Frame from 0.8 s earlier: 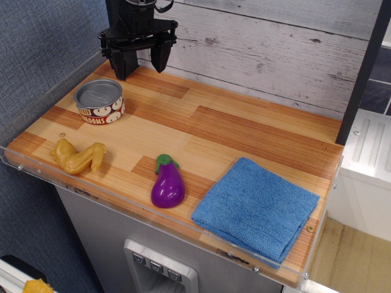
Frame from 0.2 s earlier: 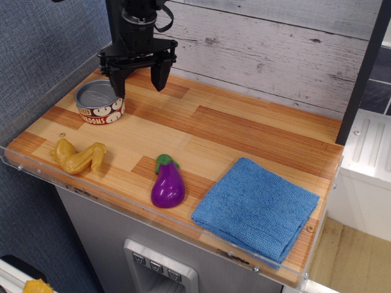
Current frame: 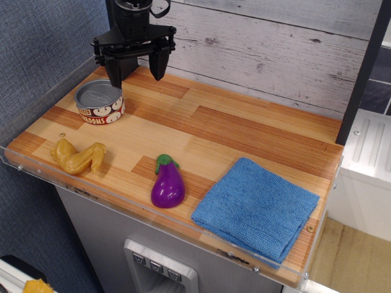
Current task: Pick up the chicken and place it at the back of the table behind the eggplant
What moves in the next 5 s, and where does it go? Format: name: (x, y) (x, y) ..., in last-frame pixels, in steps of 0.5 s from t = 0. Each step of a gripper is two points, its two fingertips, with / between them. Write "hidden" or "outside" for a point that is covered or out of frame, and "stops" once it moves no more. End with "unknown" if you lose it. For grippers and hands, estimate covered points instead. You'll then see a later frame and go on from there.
yellow toy chicken wing: (78, 158) (78, 158) (78, 158) (78, 158) (78, 158) (81, 157) (84, 157) (102, 145) (134, 125) (200, 121) (248, 122)
black robot gripper: (117, 88)/(158, 81) (73, 122)/(116, 110) (46, 146)/(90, 130) (45, 152)/(88, 138) (45, 161)/(87, 146) (51, 163)/(86, 150) (57, 162)/(85, 151) (75, 151)/(102, 139) (106, 131)/(133, 117) (172, 125)/(196, 112) (220, 125)/(243, 113)

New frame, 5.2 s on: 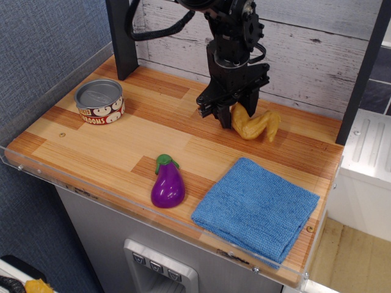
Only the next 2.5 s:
black robot gripper: (227, 128)/(250, 116) (220, 130)/(251, 118) (209, 126)/(245, 111) (177, 109)/(218, 95) (153, 103)/(205, 96) (148, 108)/(205, 103)

